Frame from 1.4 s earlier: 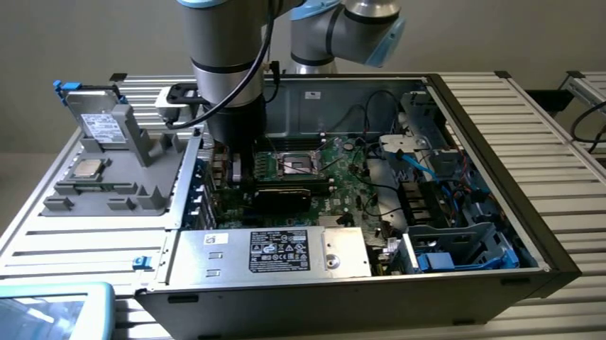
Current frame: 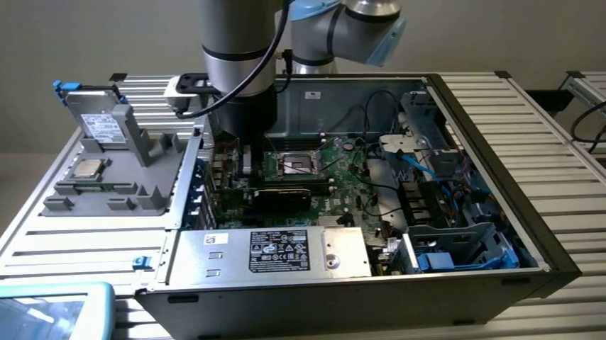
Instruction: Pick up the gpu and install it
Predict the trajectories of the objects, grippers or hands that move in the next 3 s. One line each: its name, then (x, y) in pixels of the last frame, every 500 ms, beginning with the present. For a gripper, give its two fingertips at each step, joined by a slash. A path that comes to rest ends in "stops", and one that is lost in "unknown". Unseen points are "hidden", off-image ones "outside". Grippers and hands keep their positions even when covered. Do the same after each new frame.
gripper: (259, 181)/(259, 182) (273, 181)/(273, 181) (288, 180)/(288, 181) (296, 181)/(296, 182) (297, 185)/(297, 186) stops

